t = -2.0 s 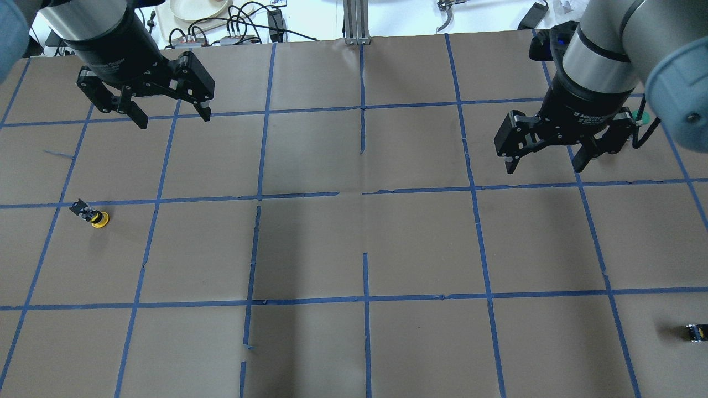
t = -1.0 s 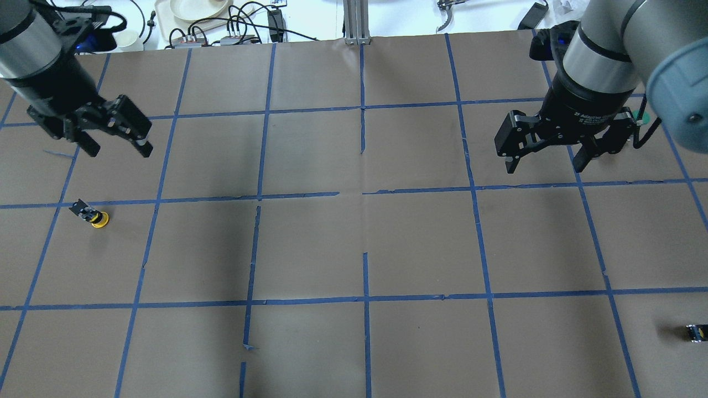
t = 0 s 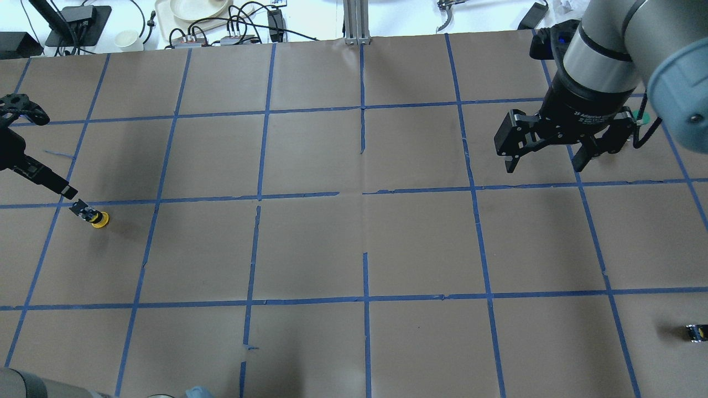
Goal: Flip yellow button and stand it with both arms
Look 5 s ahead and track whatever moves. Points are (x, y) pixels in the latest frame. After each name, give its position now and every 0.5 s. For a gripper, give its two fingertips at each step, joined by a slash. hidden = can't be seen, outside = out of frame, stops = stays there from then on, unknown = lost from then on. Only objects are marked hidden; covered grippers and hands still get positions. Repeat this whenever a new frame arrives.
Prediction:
yellow push button: (91, 214) (91, 214) (91, 214) (91, 214) (91, 214) (101, 207) (129, 192) (218, 153) (302, 114) (350, 89) (368, 81)
robot's left gripper: (43, 176)/(71, 191) (54, 182)/(80, 199) (65, 193)/(90, 210) (72, 197)/(94, 213) (75, 204)/(92, 217) (76, 202)/(86, 210) (106, 191)/(114, 196) (202, 162)/(209, 158) (295, 121)/(299, 104) (358, 96)/(358, 74) (378, 90)/(376, 66)
robot's right gripper: (511, 167)/(573, 167) (511, 167)/(573, 167) (511, 168)/(574, 167) (511, 168)/(574, 167) (511, 168)/(573, 167) (511, 167)/(573, 167) (515, 167)/(577, 167) (510, 164)/(572, 168) (480, 133)/(536, 161) (461, 81)/(496, 133) (439, 36)/(461, 101)

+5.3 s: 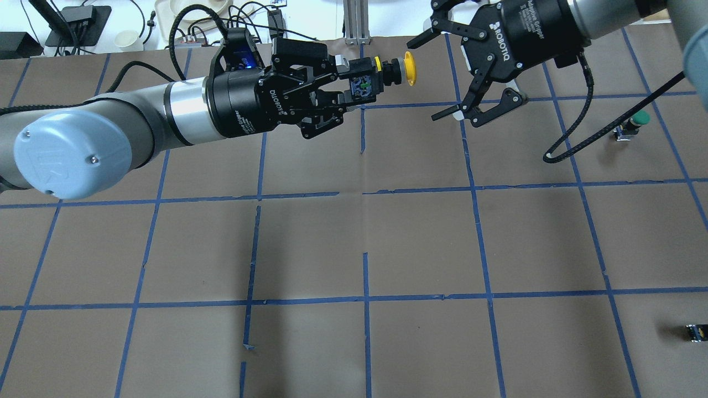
yellow push button: (381, 76) (381, 76) (381, 75) (383, 78) (385, 78) (390, 77) (417, 66) (459, 71) (505, 107) (576, 152) (645, 185)
robot's left gripper: (379, 89)/(376, 64) (379, 87)/(376, 62) (380, 88)/(377, 63) (382, 90)/(379, 65) (382, 90)/(380, 66) (380, 100)/(377, 62) (365, 108)/(360, 51) (317, 134)/(330, 90) (248, 161)/(280, 138) (165, 140)/(213, 129) (149, 132)/(204, 126)
robot's right gripper: (411, 48)/(433, 114) (401, 57)/(424, 122) (395, 46)/(418, 114) (393, 57)/(410, 110) (393, 70)/(403, 99) (392, 70)/(399, 94) (408, 65)/(415, 88) (461, 57)/(467, 79) (498, 94)/(506, 113) (565, 138)/(579, 150) (642, 174)/(649, 176)

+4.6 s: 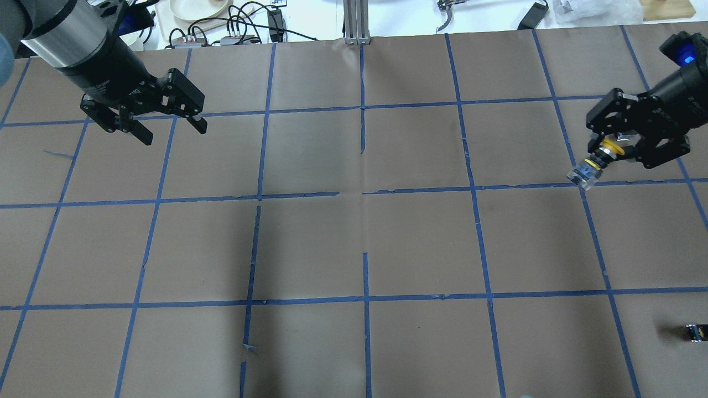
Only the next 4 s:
yellow push button: (595, 163) (659, 191) (675, 201) (672, 213) (666, 231) stops
robot's left gripper: (155, 137)/(205, 127) (150, 128)/(206, 123) (153, 119)/(210, 115) stops
robot's right gripper: (584, 148)/(598, 159) (651, 179)/(658, 180) (663, 187)/(669, 186) (664, 192)/(668, 191) (668, 192)/(672, 191) (678, 194)/(687, 193) (657, 178)/(705, 185) (580, 143)/(640, 148) (514, 164)/(577, 163)

